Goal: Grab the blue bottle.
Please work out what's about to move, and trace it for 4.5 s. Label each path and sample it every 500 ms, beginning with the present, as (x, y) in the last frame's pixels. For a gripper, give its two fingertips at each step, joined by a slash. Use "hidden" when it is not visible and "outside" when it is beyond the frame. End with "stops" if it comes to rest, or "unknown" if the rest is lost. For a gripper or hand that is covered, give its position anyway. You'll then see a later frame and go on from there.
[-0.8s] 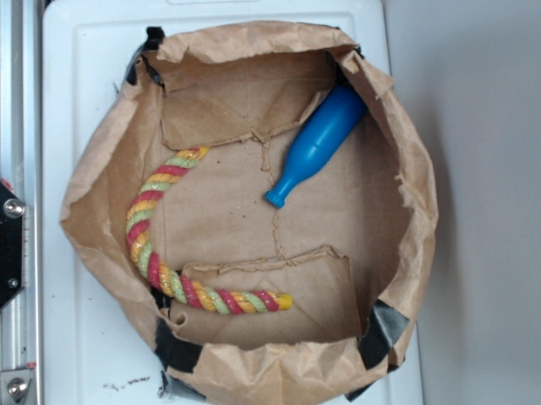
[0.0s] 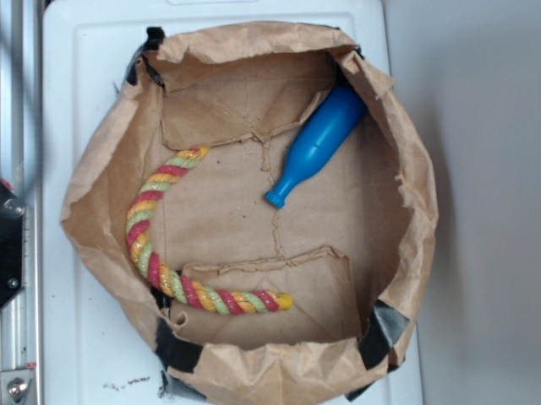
blue plastic bottle: (320, 142) (320, 142) (320, 142) (320, 142) (320, 142) (320, 142) (320, 142) (321, 145) (322, 151) (323, 157)
black robot gripper: outside (144, 107)/(169, 188) (247, 143)/(273, 223) (269, 142)/(293, 219) (273, 142)/(298, 218) (245, 139)/(270, 213) (266, 136)/(301, 199) (288, 135)/(327, 191) (298, 135)/(336, 189) (308, 136)/(346, 188)

